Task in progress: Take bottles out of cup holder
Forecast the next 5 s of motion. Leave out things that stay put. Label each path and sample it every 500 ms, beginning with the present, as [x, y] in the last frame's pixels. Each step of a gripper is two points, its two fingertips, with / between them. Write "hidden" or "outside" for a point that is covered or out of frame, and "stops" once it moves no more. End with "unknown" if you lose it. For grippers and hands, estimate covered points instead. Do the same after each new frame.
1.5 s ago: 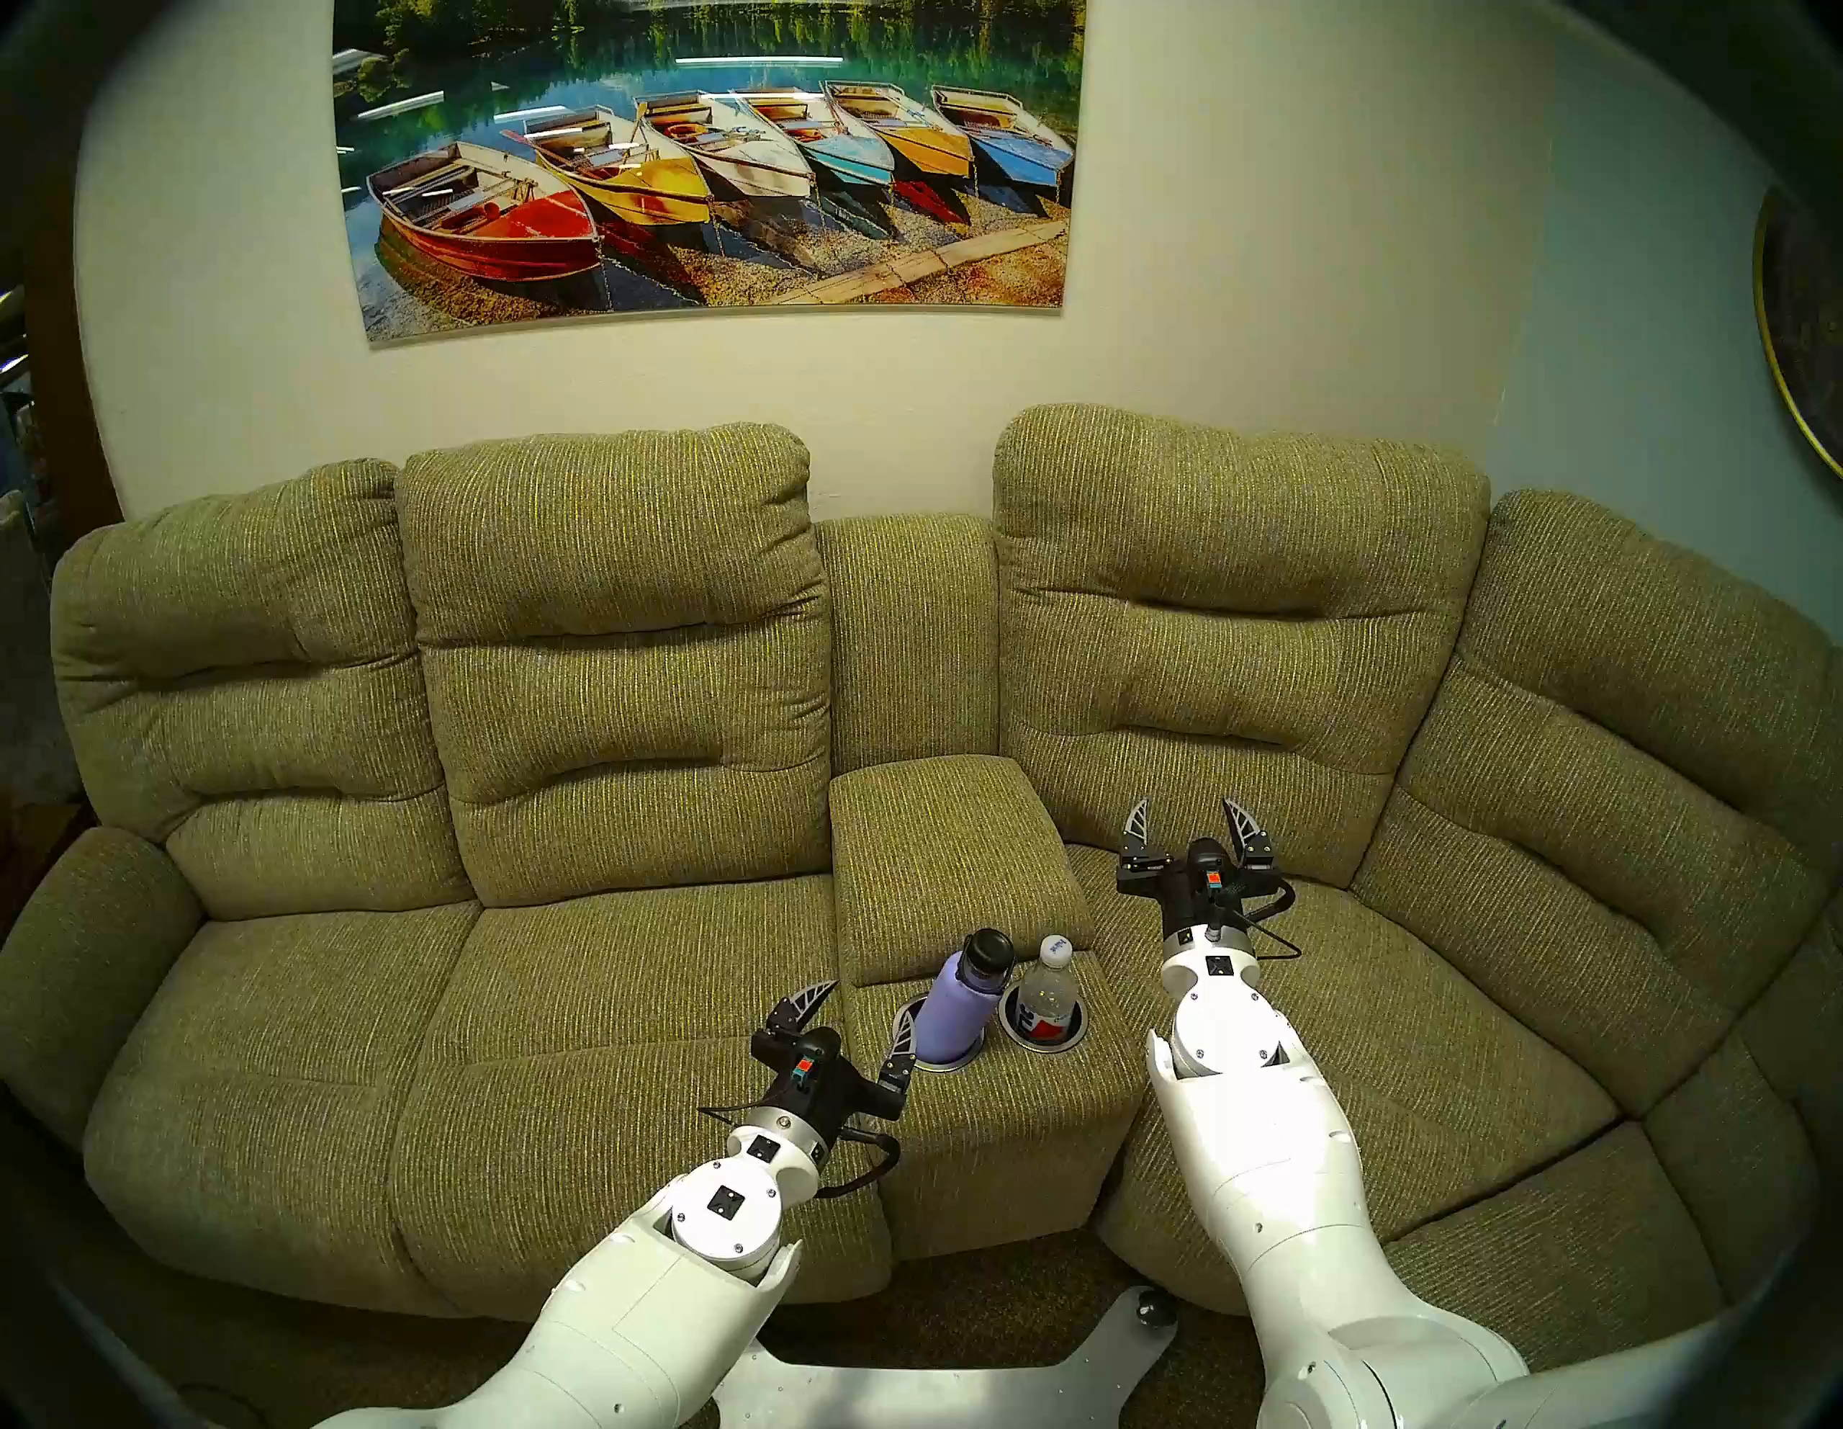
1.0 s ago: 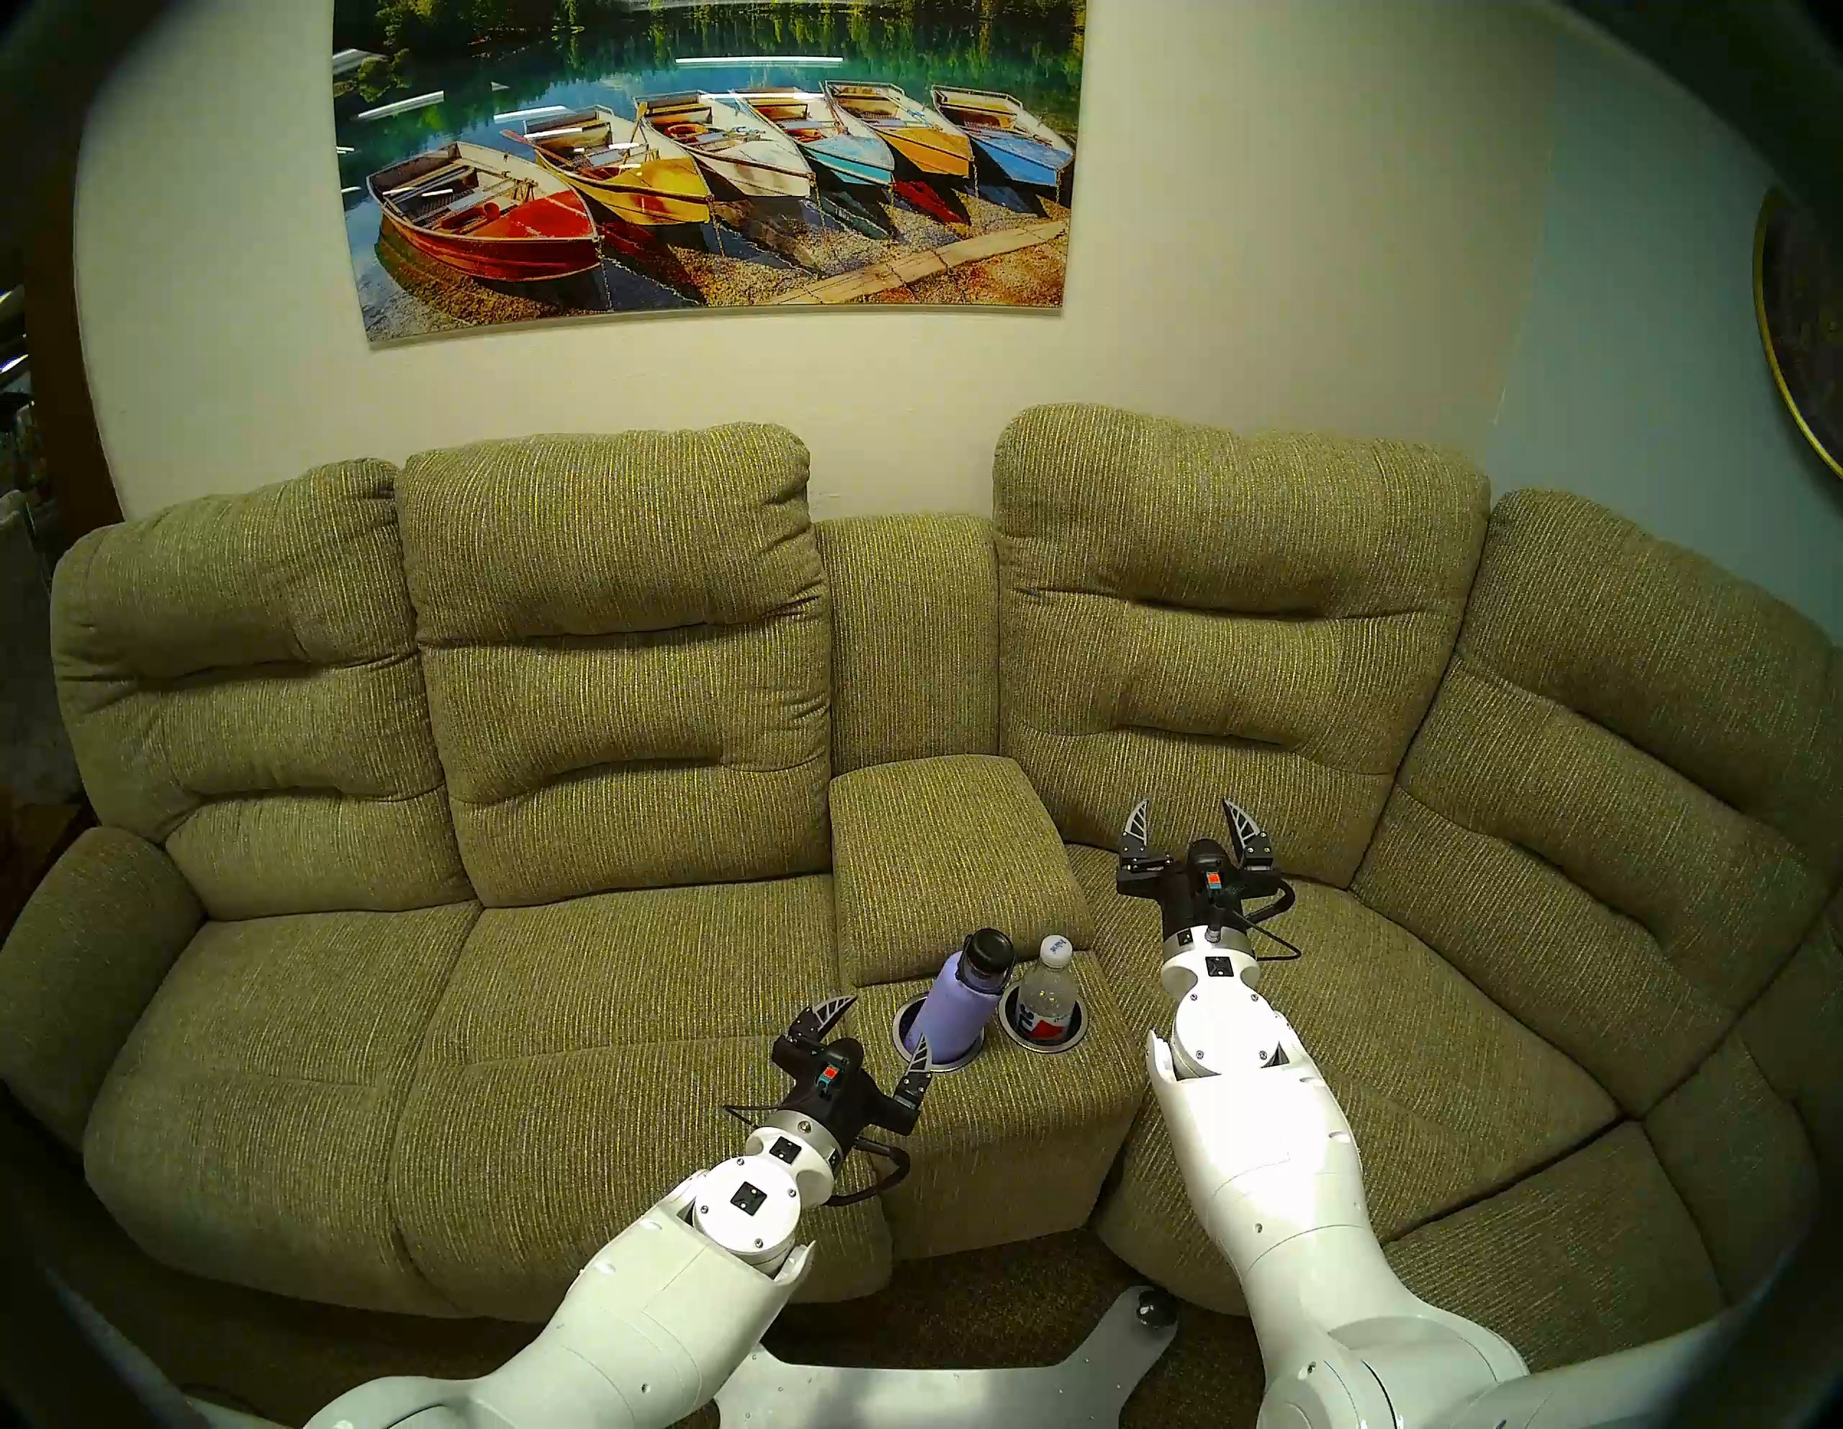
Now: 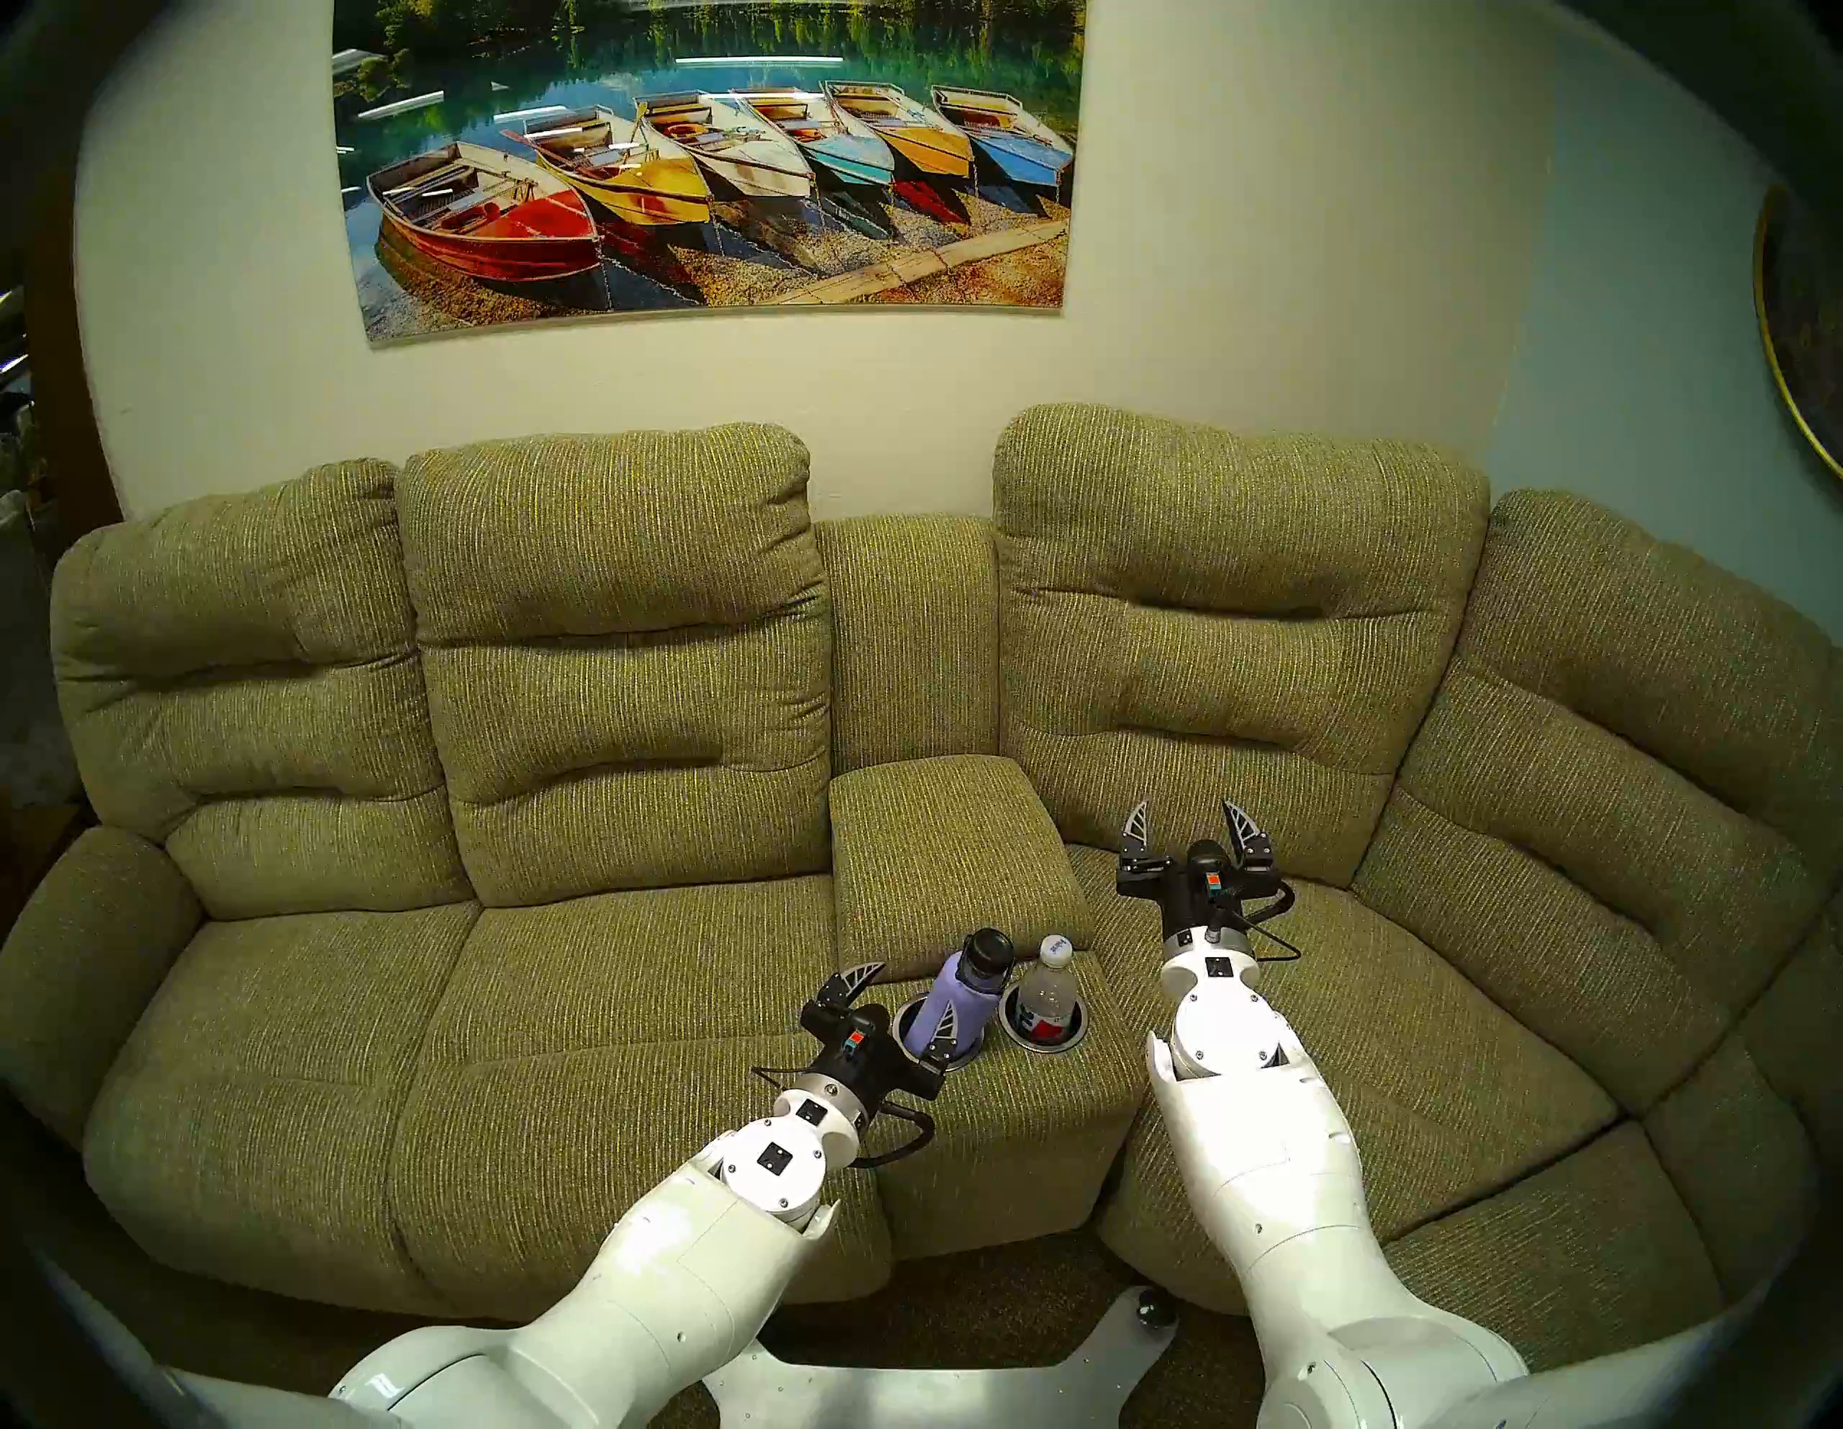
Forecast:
robot's left gripper: [886, 966]/[951, 1001] [888, 963]/[952, 999] [894, 969]/[957, 1004] [915, 951]/[978, 987] [914, 943]/[975, 979] [917, 911]/[981, 946] [904, 914]/[967, 949] [901, 900]/[964, 934] [909, 884]/[971, 920] stops

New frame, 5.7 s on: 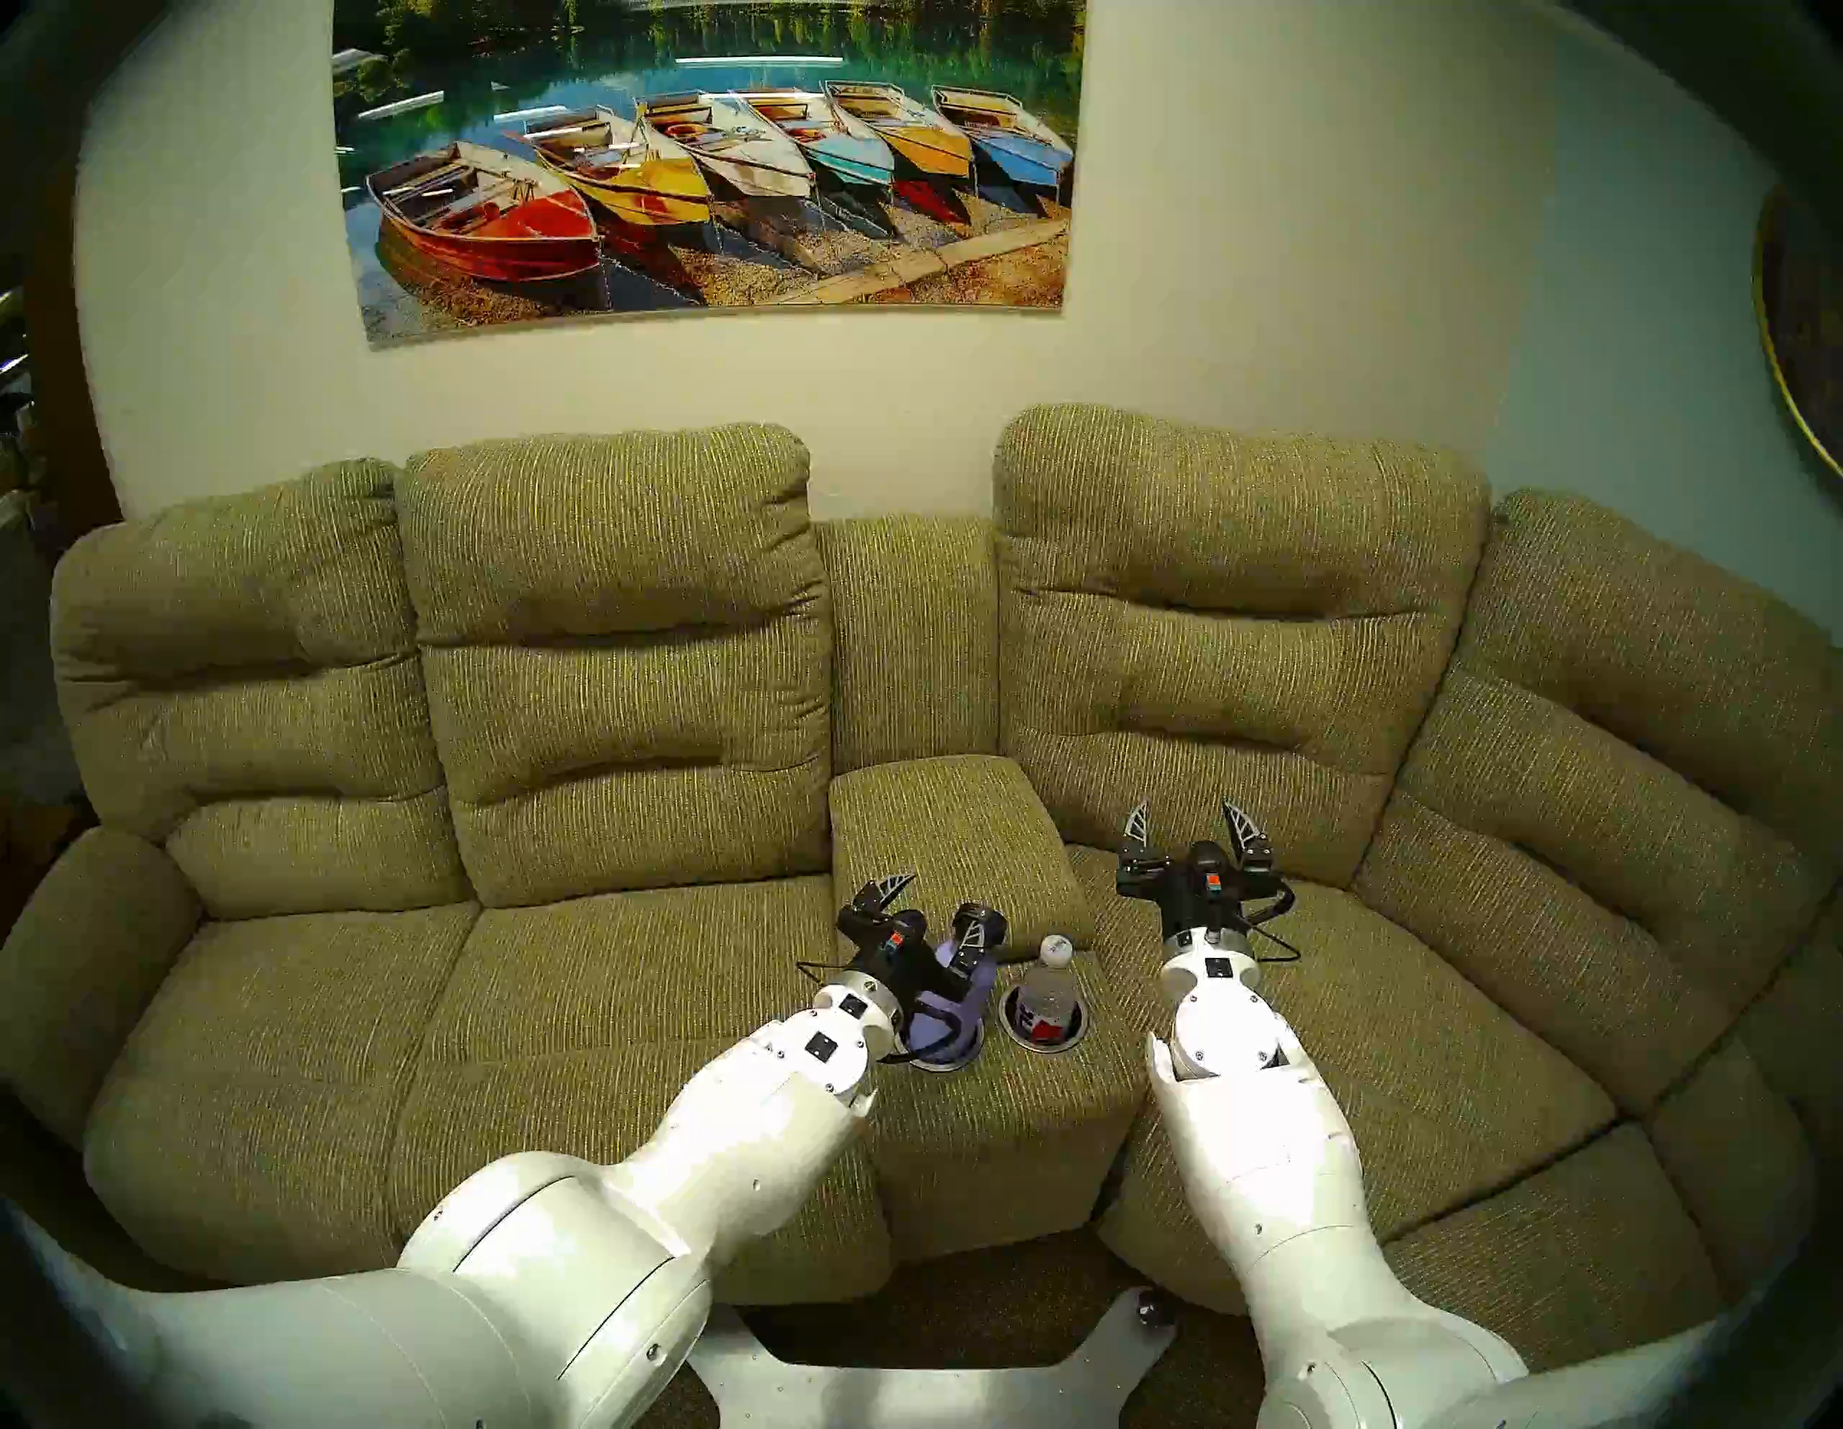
purple bottle with black cap: [956, 988] [954, 986] [945, 981] [942, 975] [942, 962] [930, 950] [916, 937] [901, 925] [835, 944] [794, 971] [782, 989]
robot's left gripper: [916, 877]/[978, 913] [906, 872]/[967, 907] [939, 884]/[947, 888] [940, 882]/[944, 884] [943, 860]/[948, 862] [944, 832]/[948, 834] [939, 812]/[944, 814] [890, 829]/[895, 831] [812, 845]/[818, 847] [770, 872]/[775, 875] [752, 896]/[757, 899]

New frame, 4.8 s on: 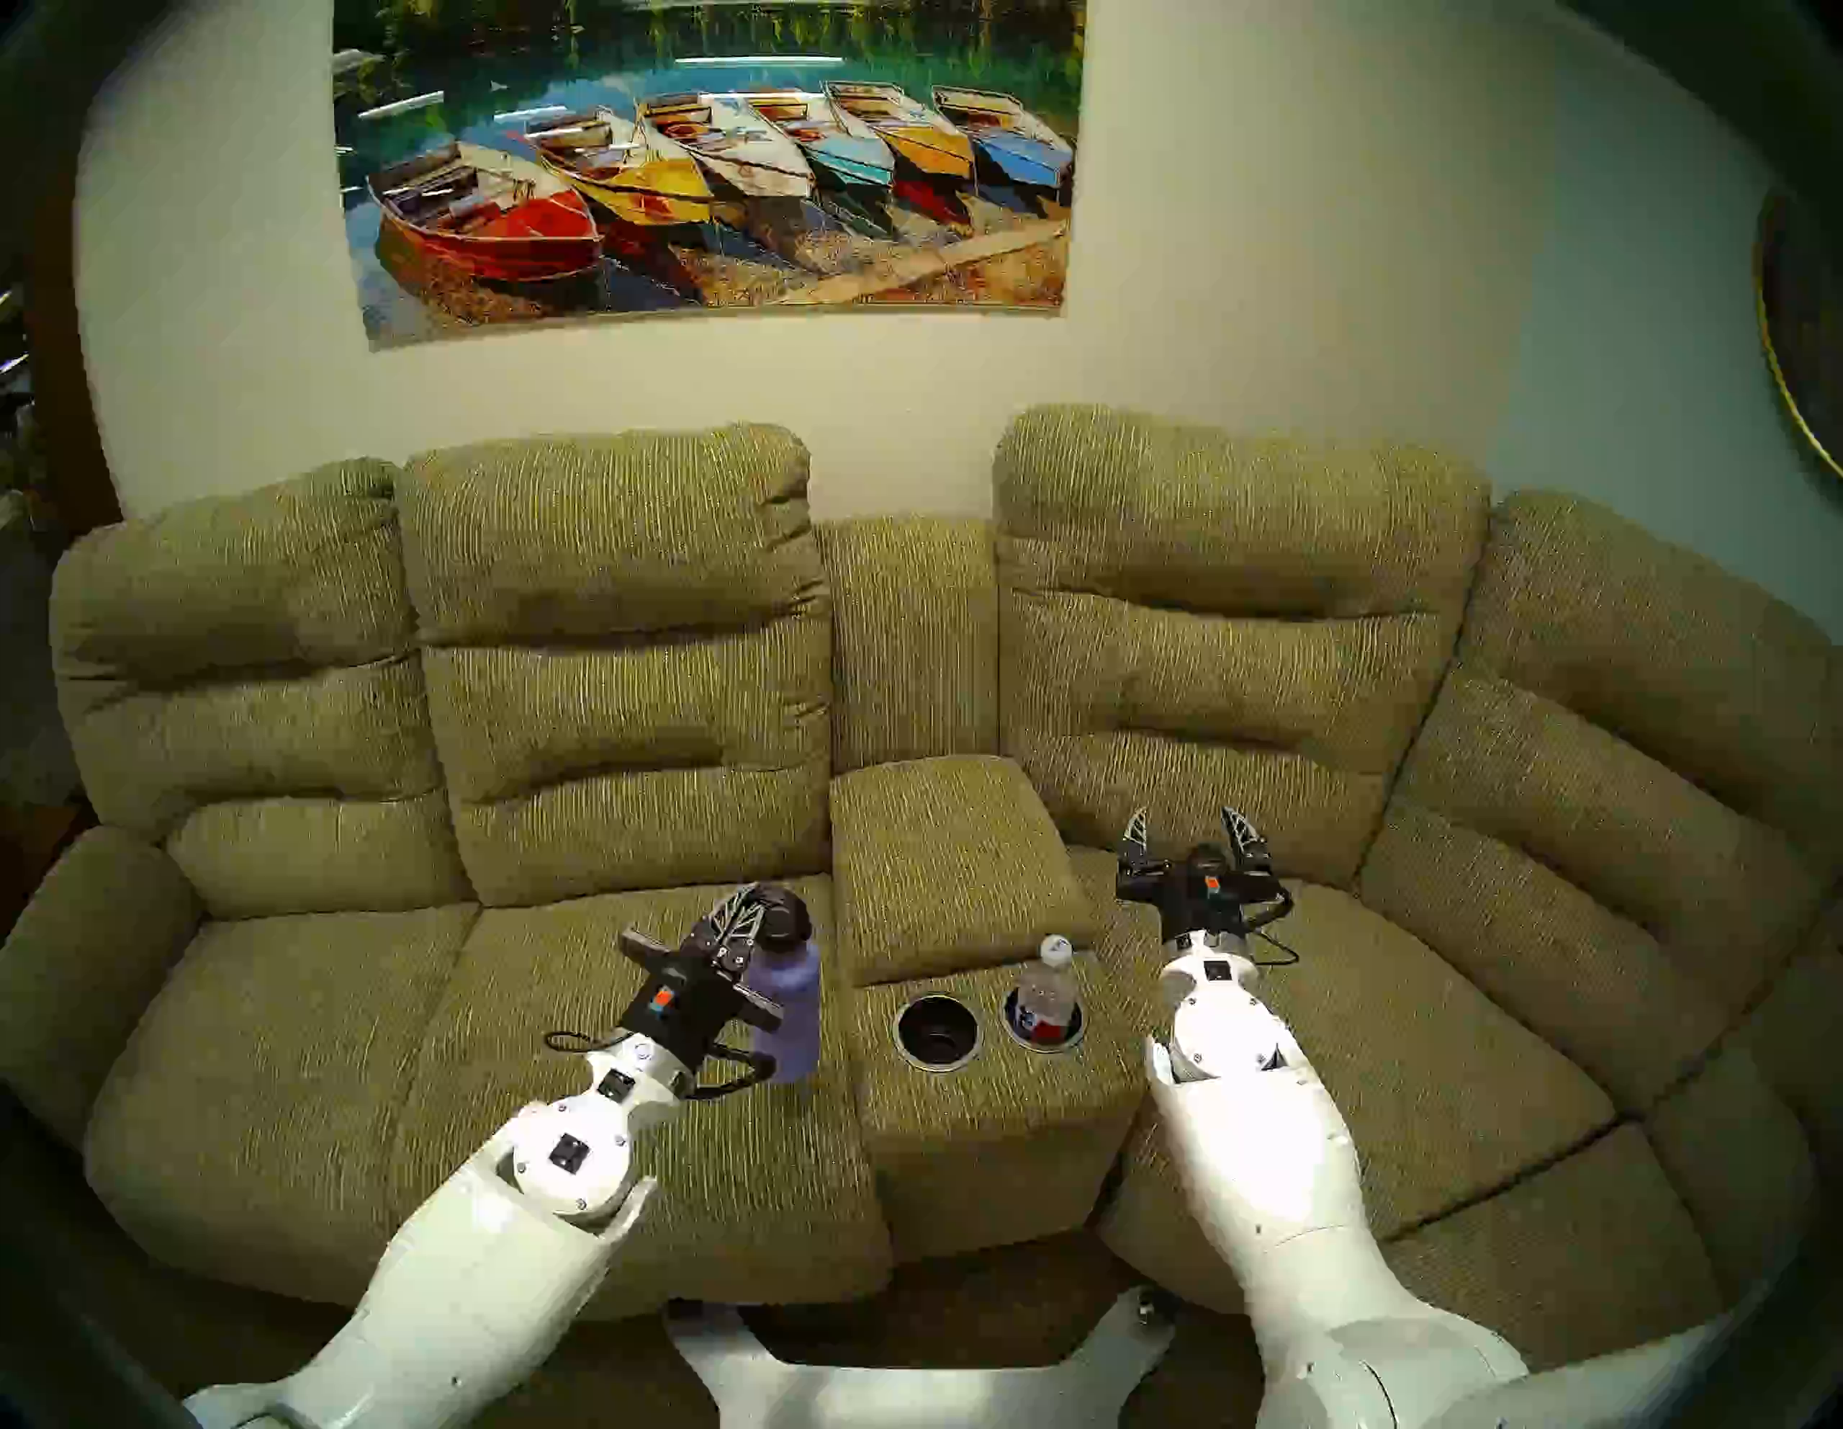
purple bottle with black cap: [780, 988] [786, 991] [791, 994] [798, 993] [811, 981] [820, 985] [824, 984] [824, 973] [810, 946] stops
robot's left gripper: [758, 886]/[763, 889] [751, 903]/[756, 905] [775, 918]/[779, 921] [789, 900]/[793, 902] [799, 895]/[803, 898] [823, 902]/[826, 906] [829, 898]/[835, 903] [831, 897]/[852, 916] [805, 865]/[869, 912] [806, 860]/[880, 900] [816, 892]/[887, 935]

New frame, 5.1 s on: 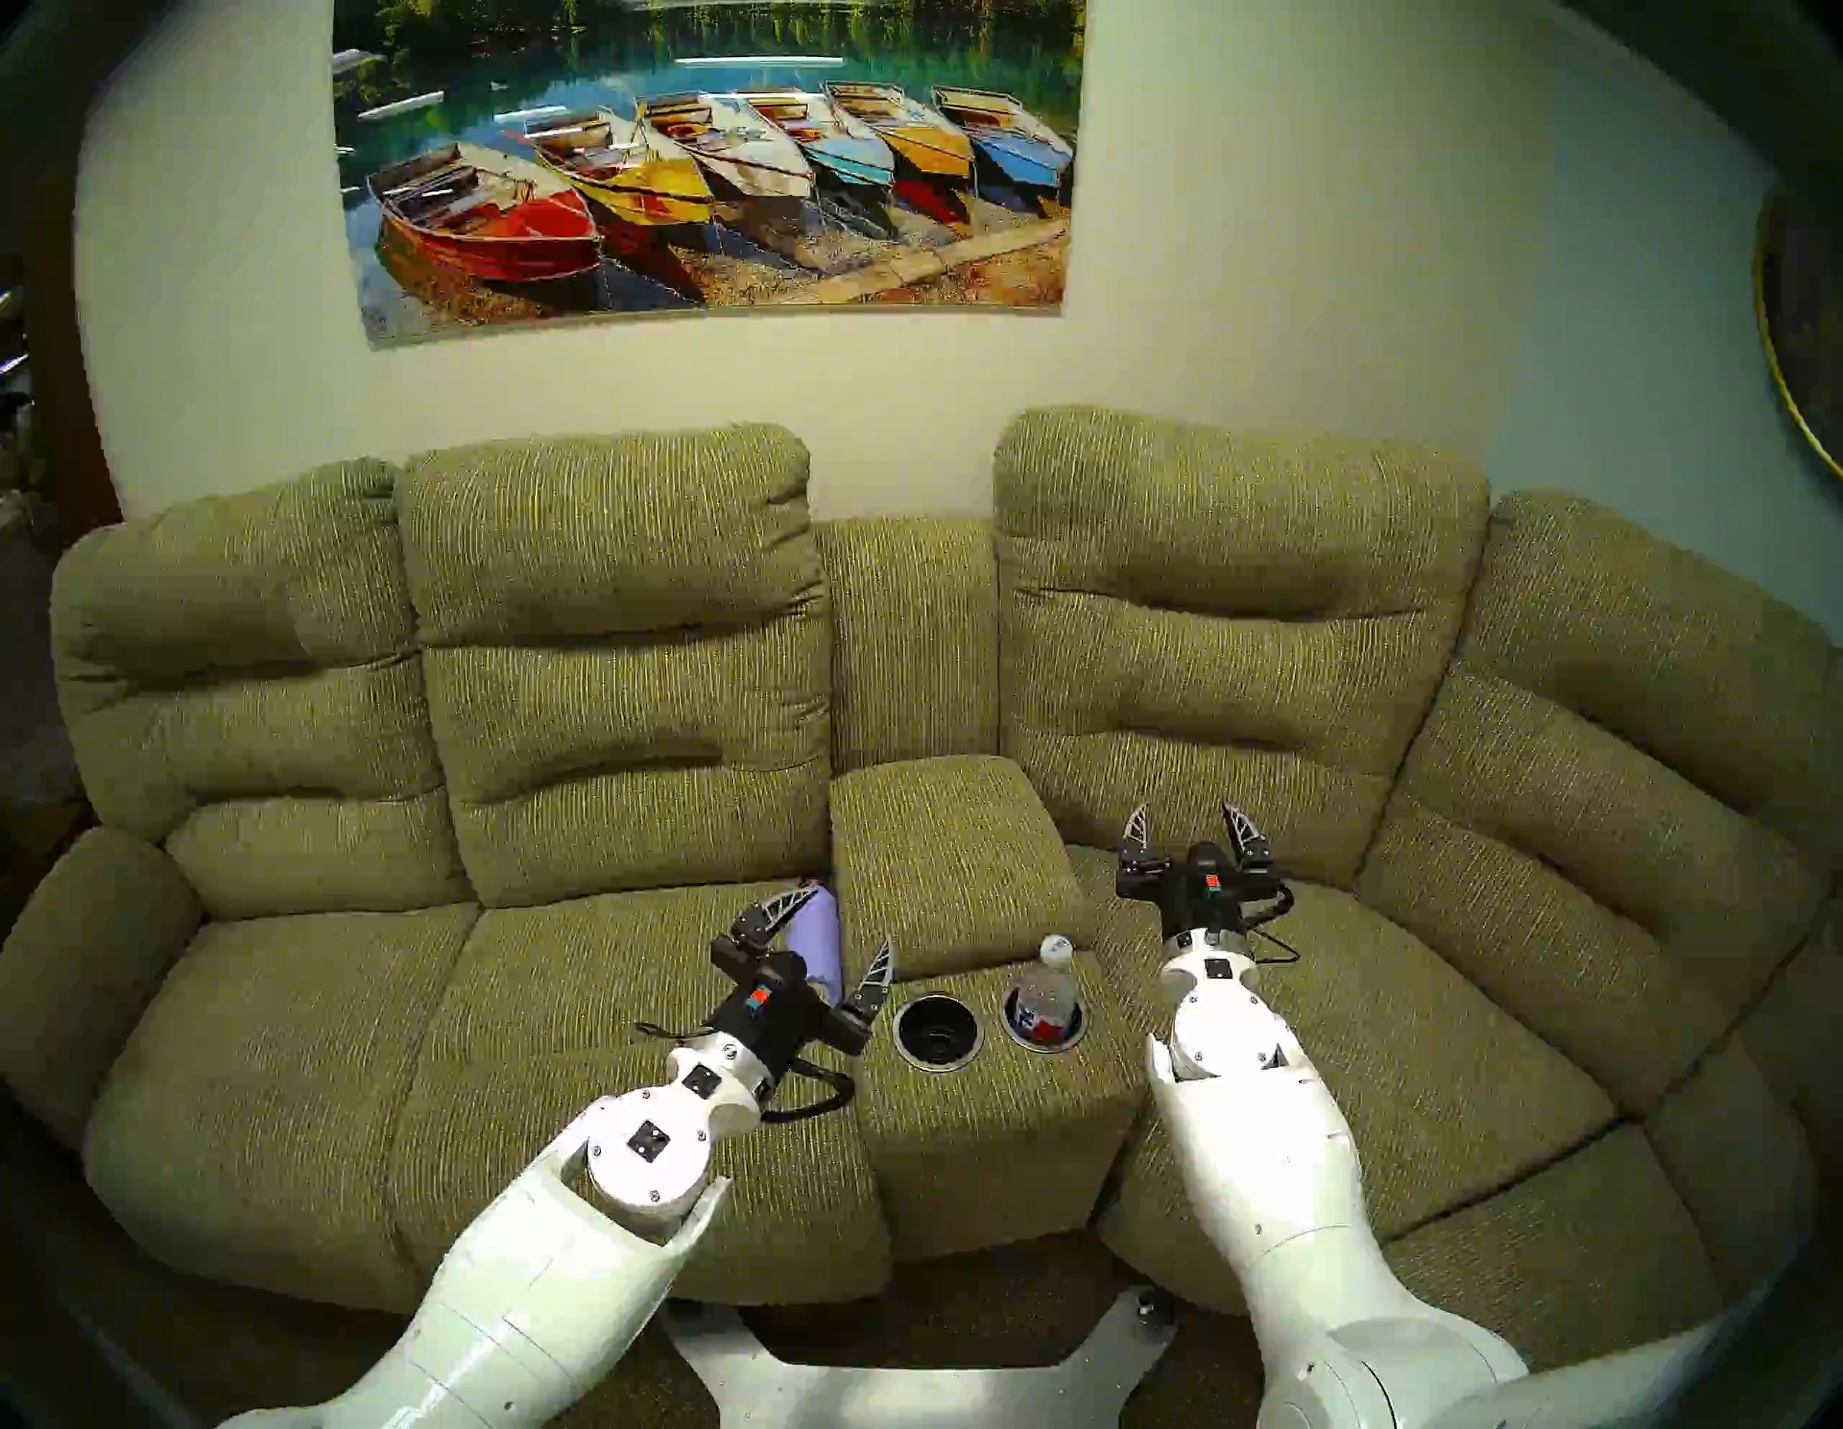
robot's right gripper: [1221, 802]/[1145, 803] [1221, 802]/[1145, 803] [1199, 801]/[1123, 807] [1181, 819]/[1107, 827] [1182, 824]/[1107, 830] [1175, 824]/[1100, 833] [1164, 840]/[1090, 849] [1174, 842]/[1098, 852] [1164, 846]/[1087, 858] [1141, 891]/[1063, 905] [1100, 934]/[1023, 951]

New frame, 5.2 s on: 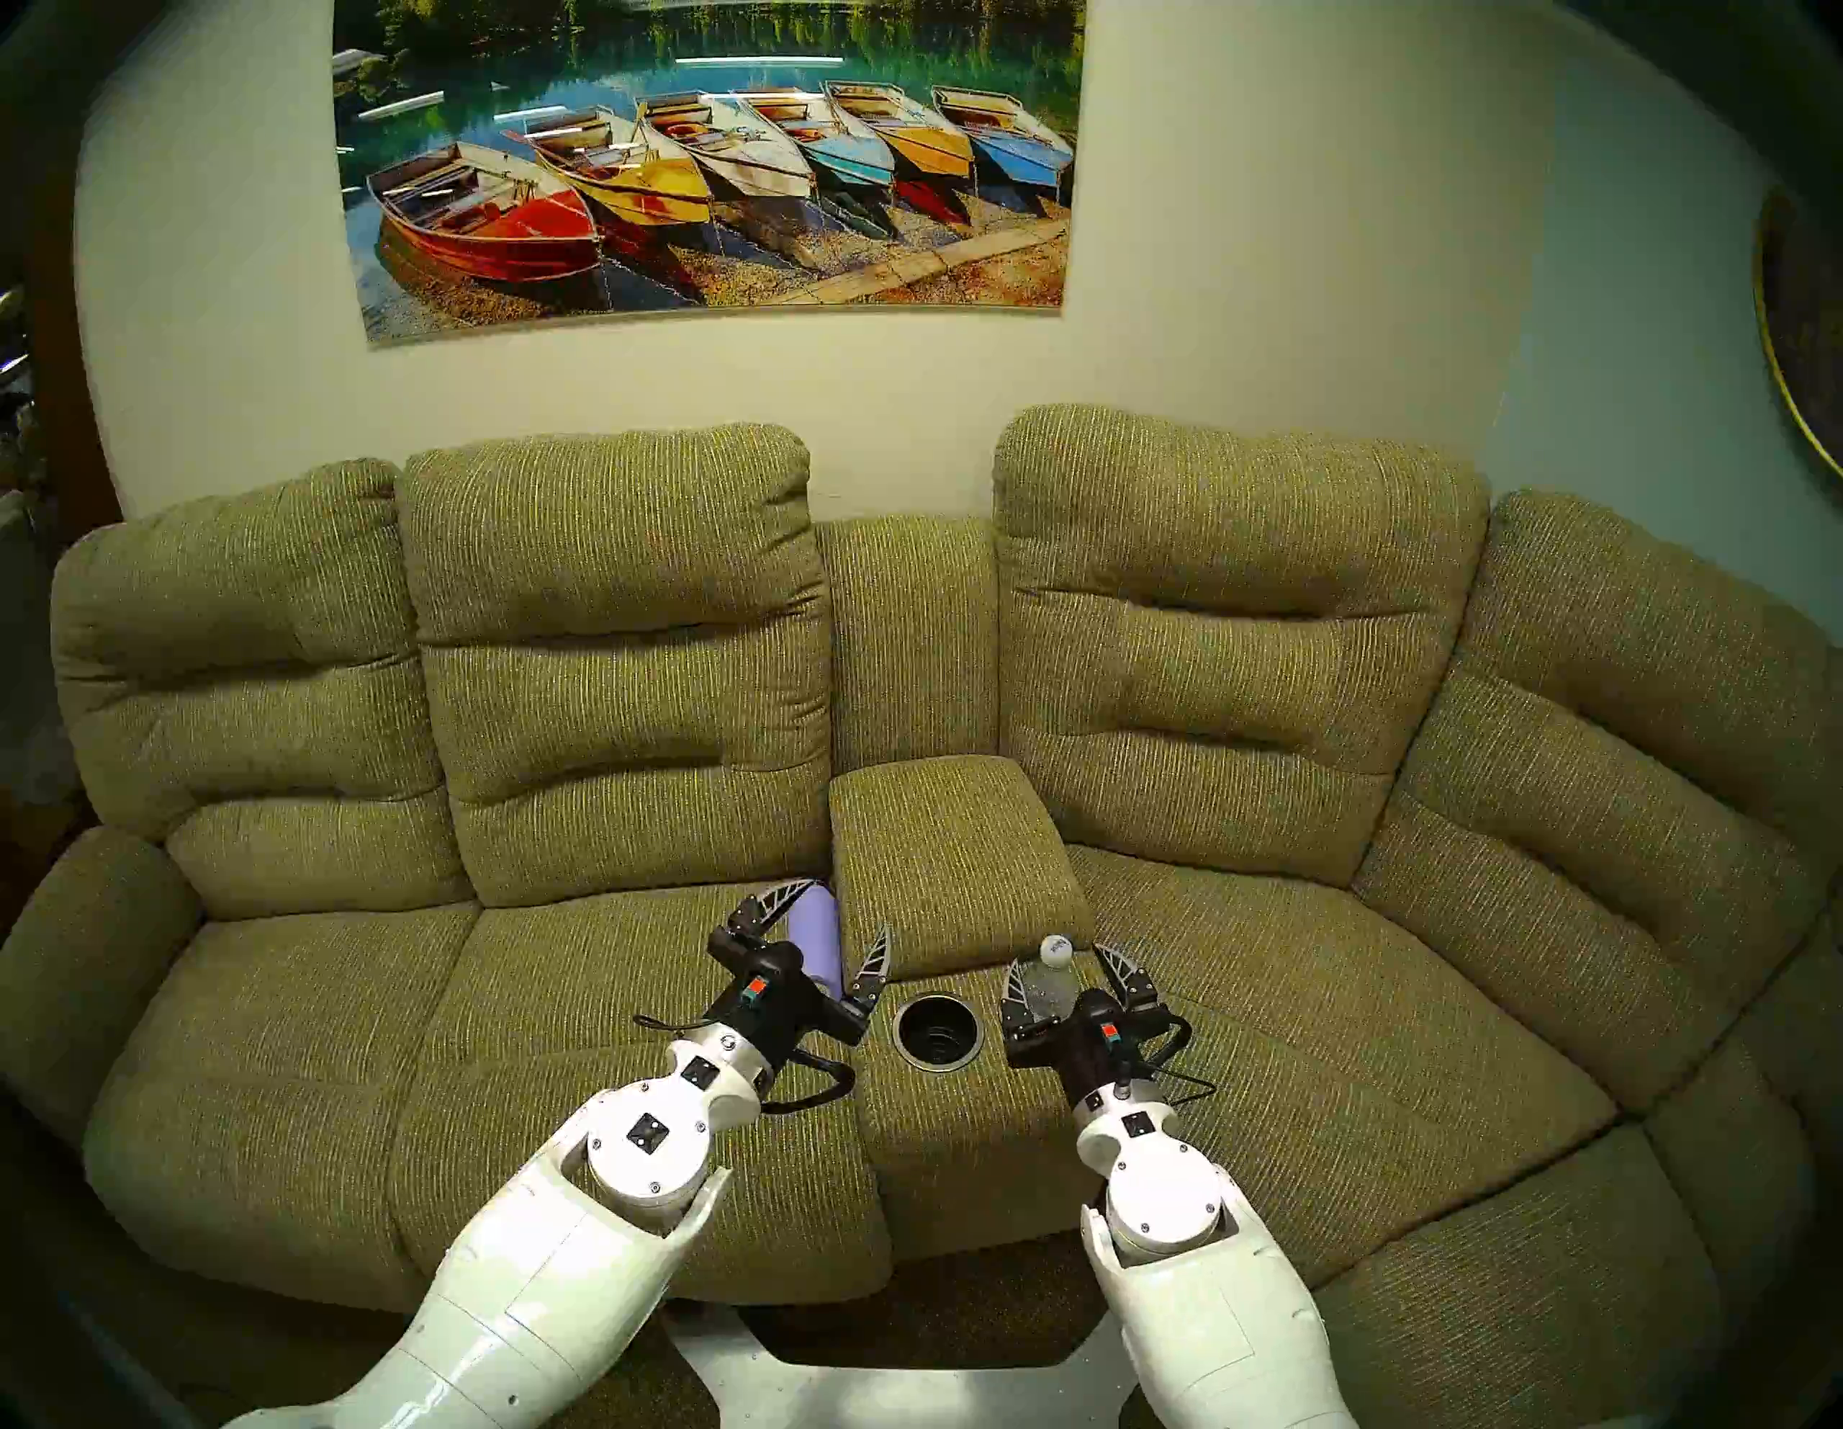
robot's right gripper: [1090, 943]/[1015, 960] [1089, 937]/[1015, 953] [1094, 931]/[1023, 943] [1084, 929]/[1015, 941] [1082, 931]/[1015, 940] [1078, 937]/[1012, 944] [1080, 941]/[1015, 946] [1079, 935]/[1015, 942] [1079, 935]/[1015, 942] [1055, 937]/[1036, 939] [1057, 903]/[1039, 905]

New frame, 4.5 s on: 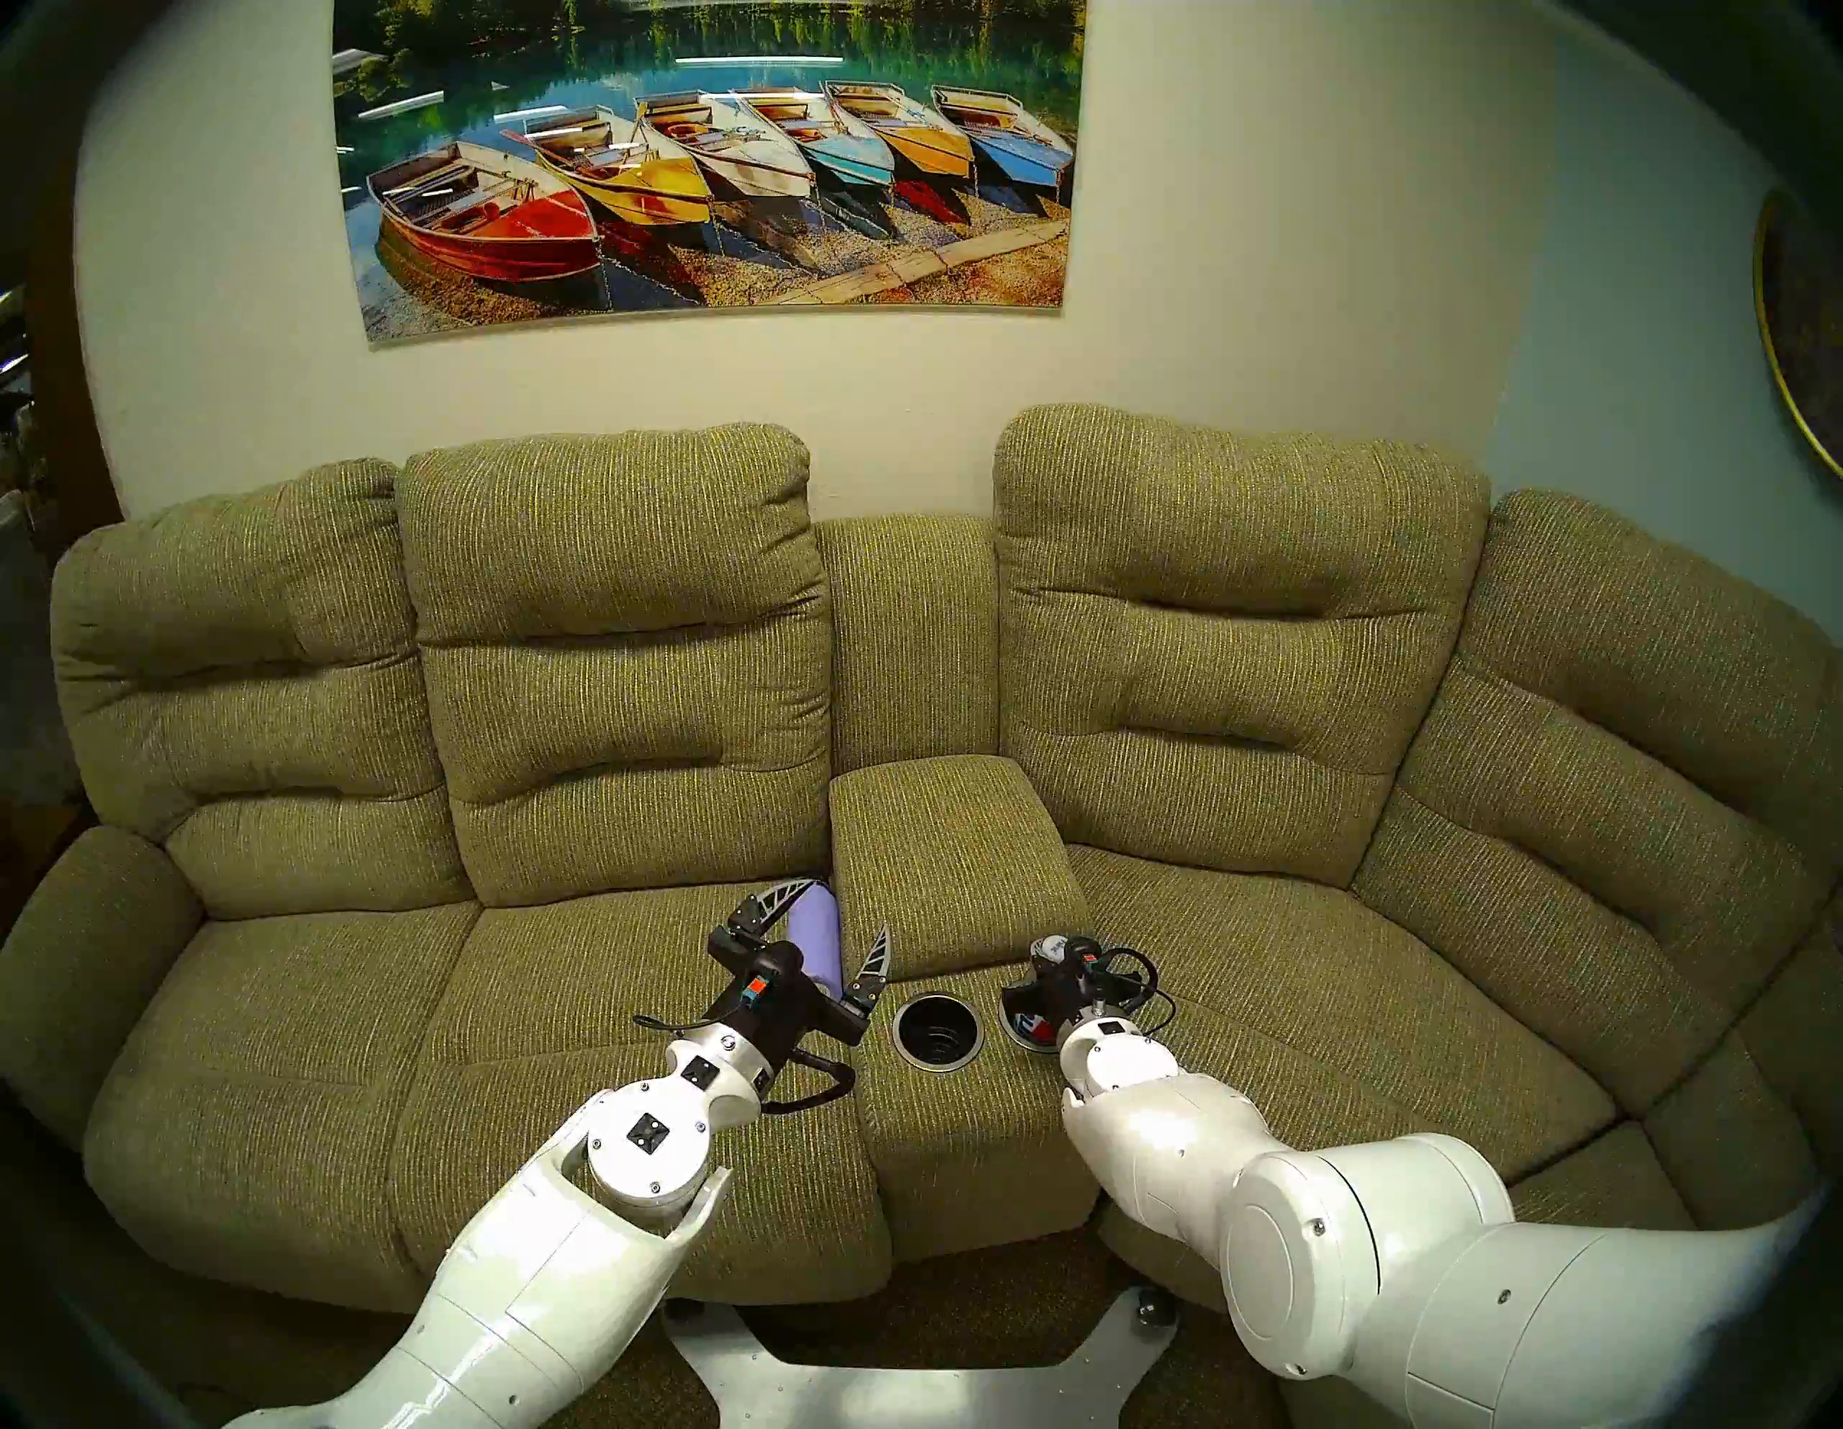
clear plastic bottle with white cap: [1048, 991] [1058, 961] [1074, 928] [1122, 926] [1159, 927] [1153, 938] [1147, 949] [1146, 954] [1146, 957] hidden hidden
robot's right gripper: [1055, 937]/[1036, 939] [1057, 903]/[1039, 905] [1084, 856]/[1065, 857] [1130, 833]/[1109, 835] [1179, 854]/[1158, 854] [1169, 882]/[1150, 882] [1161, 882]/[1142, 882] [1165, 881]/[1146, 881] [1160, 896]/[1141, 895] [1151, 894]/[1128, 894] [1155, 879]/[1088, 881]

